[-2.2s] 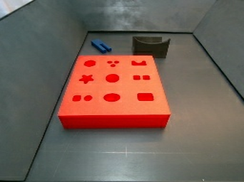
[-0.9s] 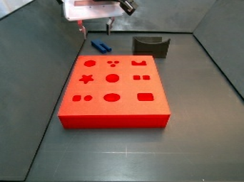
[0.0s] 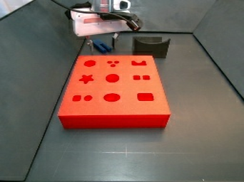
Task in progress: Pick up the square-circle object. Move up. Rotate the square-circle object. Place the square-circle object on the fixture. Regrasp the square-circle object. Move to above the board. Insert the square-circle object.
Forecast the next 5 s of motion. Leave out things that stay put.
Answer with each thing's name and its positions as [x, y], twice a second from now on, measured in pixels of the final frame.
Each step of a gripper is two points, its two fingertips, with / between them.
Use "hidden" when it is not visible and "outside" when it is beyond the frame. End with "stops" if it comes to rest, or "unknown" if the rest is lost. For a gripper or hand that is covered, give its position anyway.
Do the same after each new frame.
blue square-circle peg: [101, 46] [100, 46] [101, 45] [101, 45] [101, 36] [105, 20] [108, 19] [108, 19] [111, 20] [113, 20] [115, 21]
gripper: [113, 47]/[94, 51] [108, 49]/[99, 51] [109, 48]/[100, 49] [109, 48]/[100, 49] [109, 38]/[100, 40] [113, 23]/[104, 24] [114, 23]/[104, 23] [114, 23]/[104, 23] [113, 24]/[105, 22] [112, 24]/[106, 22] [111, 25]/[107, 21]

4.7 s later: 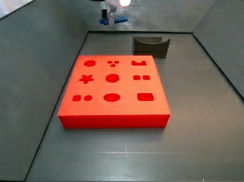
blue square-circle peg: [114, 21] [115, 21] [115, 22] [115, 23] [114, 24] [111, 24] [109, 25] [108, 29] [108, 37] [108, 46] [108, 48]
gripper: [112, 24]/[106, 22] [110, 25]/[108, 21] [108, 25]/[109, 21] [107, 24]/[111, 21] [105, 24]/[112, 22] [104, 24]/[113, 22] [104, 23]/[114, 23] [103, 24]/[113, 25] [104, 37]/[113, 37] [104, 45]/[114, 45] [100, 43]/[120, 43]

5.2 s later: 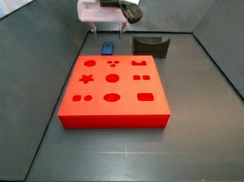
gripper: [99, 39]/[120, 39] [98, 26]/[120, 26] [98, 26]/[119, 23] [99, 27]/[117, 23] [102, 28]/[115, 22] [105, 29]/[111, 21] [109, 29]/[108, 21] [113, 29]/[104, 22] [116, 28]/[101, 22] [118, 27]/[99, 23] [119, 26]/[98, 25]

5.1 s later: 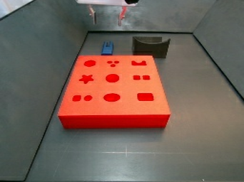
blue square-circle peg: [108, 49] [108, 49] [108, 49] [107, 46] [107, 41] [107, 29] [106, 15] [105, 5] hidden hidden hidden
gripper: [119, 25]/[98, 25] [119, 31]/[97, 30] [118, 41]/[98, 40] [115, 47]/[103, 47] [114, 40]/[104, 39] [114, 29]/[104, 29] [114, 15]/[103, 15] [113, 0]/[102, 1] outside outside outside

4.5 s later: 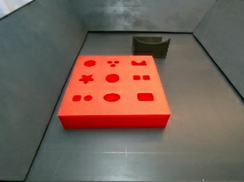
blue square-circle peg: hidden hidden [144, 0] [148, 0] [152, 6] [152, 22] [151, 39] [151, 43] stops
gripper: outside outside [148, 1]/[137, 2] [154, 2]/[143, 2] [157, 10]/[146, 10] [155, 29]/[145, 29] [154, 44]/[145, 44] [161, 45]/[140, 44] [164, 30]/[142, 30] [168, 16]/[144, 15] [175, 2]/outside

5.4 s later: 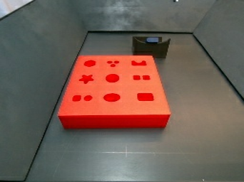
blue square-circle peg: [151, 43] [151, 43] [151, 43] [151, 43] [151, 43] [151, 43] [151, 43] [151, 43] [142, 30] [130, 15] [119, 1]
gripper: [174, 2]/outside [173, 1]/outside outside outside outside [166, 10]/[141, 9] [162, 28]/[139, 27] [161, 40]/[139, 40] [149, 36]/[139, 35] [137, 17]/[126, 17] outside

